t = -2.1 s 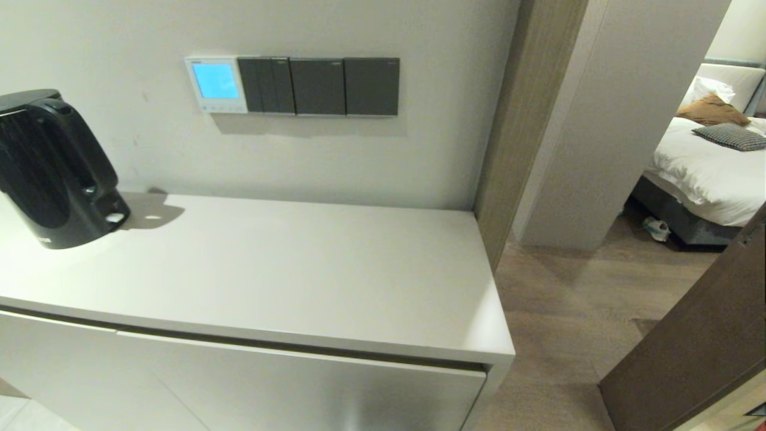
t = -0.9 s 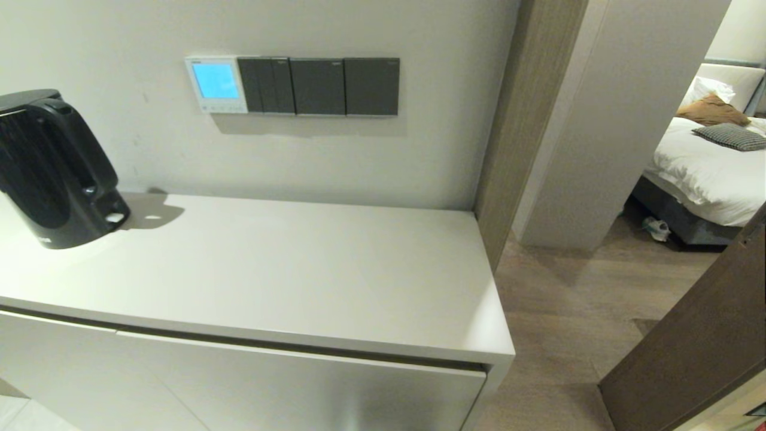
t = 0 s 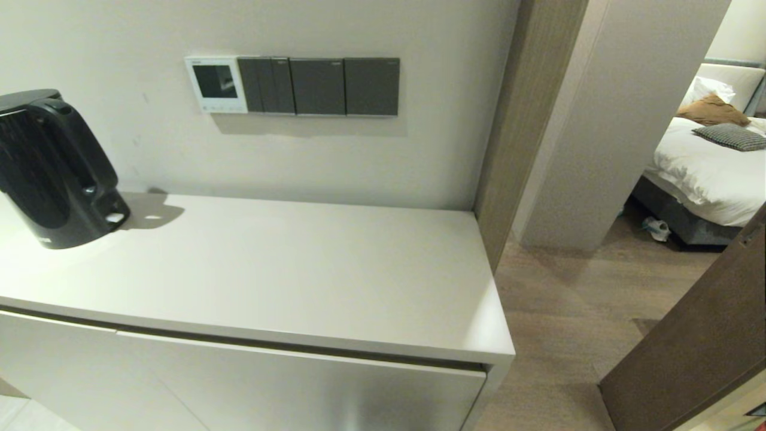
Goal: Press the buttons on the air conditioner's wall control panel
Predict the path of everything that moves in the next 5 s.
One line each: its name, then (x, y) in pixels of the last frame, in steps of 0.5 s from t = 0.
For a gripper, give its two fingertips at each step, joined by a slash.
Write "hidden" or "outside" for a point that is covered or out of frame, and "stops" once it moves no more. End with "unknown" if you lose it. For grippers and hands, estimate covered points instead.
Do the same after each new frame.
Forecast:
robot's left gripper: outside outside outside outside outside (21, 205)/(23, 205) (158, 155)/(160, 156) (212, 150)/(214, 150) (219, 121)/(220, 121) (233, 112)/(234, 112) (242, 114)/(243, 114)

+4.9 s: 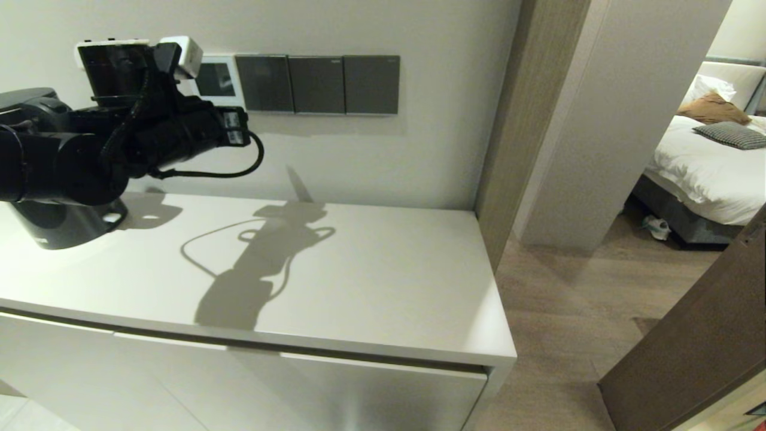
robot's left gripper: (242, 115)/(243, 115) (243, 113)/(244, 113) (238, 113)/(239, 113) (238, 112)/(239, 112) (240, 113)/(241, 113) (233, 114)/(234, 114) (210, 101)/(212, 101) (203, 101)/(204, 101) (213, 107)/(214, 107) (218, 107)/(220, 107) (221, 110)/(222, 110)

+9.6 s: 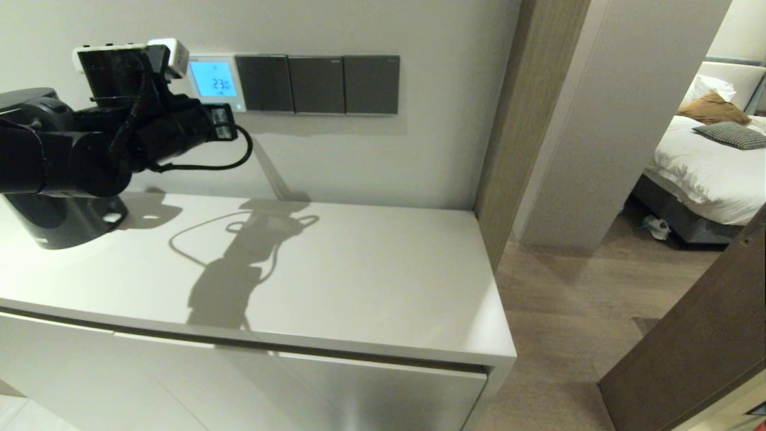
robot's left gripper: (225, 111)/(226, 111) (224, 109)/(225, 109) (226, 110)/(227, 110) (226, 111)/(227, 111) (217, 105)/(218, 105) (186, 86)/(188, 86) (126, 82)/(128, 82) (44, 140)/(46, 139) (20, 287)/(21, 287) (14, 374)/(16, 374) outside

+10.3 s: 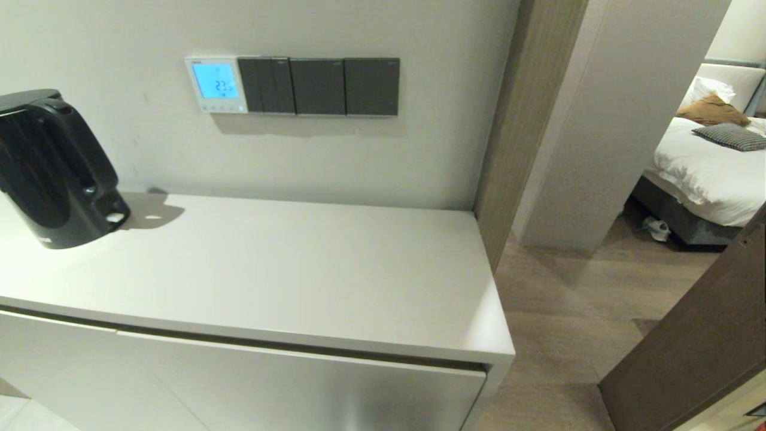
robot's left gripper: outside outside (84, 144)/(86, 144) (182, 109)/(183, 109) (229, 102)/(230, 102) (238, 105)/(239, 105) (243, 110)/(244, 110) (234, 108)/(235, 108) (236, 112)/(238, 112) stops

